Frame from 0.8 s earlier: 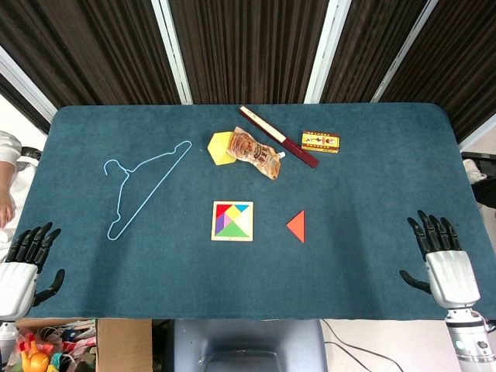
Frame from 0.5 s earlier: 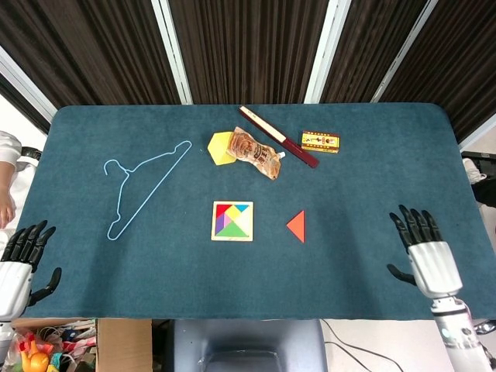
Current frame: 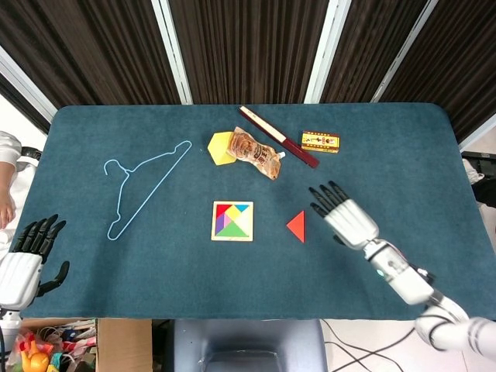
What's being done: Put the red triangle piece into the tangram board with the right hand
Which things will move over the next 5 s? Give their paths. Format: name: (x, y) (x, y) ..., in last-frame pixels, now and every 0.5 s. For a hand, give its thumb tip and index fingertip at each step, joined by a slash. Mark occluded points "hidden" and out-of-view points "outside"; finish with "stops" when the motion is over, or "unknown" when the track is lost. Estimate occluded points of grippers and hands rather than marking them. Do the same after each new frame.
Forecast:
red triangle piece: (298, 226) (298, 226) (298, 226) (298, 226) (298, 228) (292, 226) (272, 218) (243, 215) hidden hidden hidden
left robot hand: (67, 262)/(65, 222) (63, 261)/(60, 221) (60, 260)/(56, 220) (59, 260)/(55, 219) (58, 260)/(55, 219) (58, 260)/(54, 220) (58, 260)/(53, 219) (54, 260)/(49, 219) stops
right robot hand: (334, 236)/(312, 204) (308, 224)/(294, 202) (287, 216)/(280, 201) (285, 218)/(277, 202) (284, 219)/(275, 203) (279, 215)/(268, 198) (260, 204)/(250, 186) (232, 202)/(223, 184) (227, 203)/(216, 185) (228, 205)/(215, 188) (227, 209)/(215, 193)

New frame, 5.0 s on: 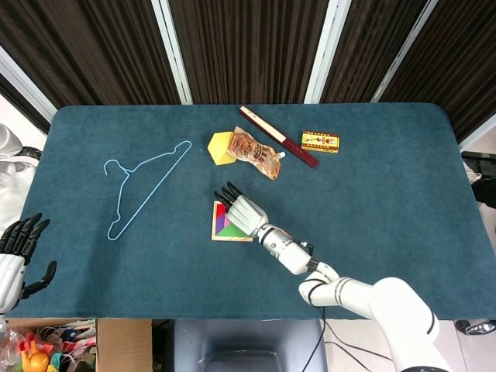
right robot hand: (227, 209)/(215, 193) (229, 209)/(217, 192) (230, 208)/(219, 191) (231, 209)/(220, 192) (232, 206)/(222, 190) (235, 202)/(226, 184) (238, 204)/(229, 188) stops

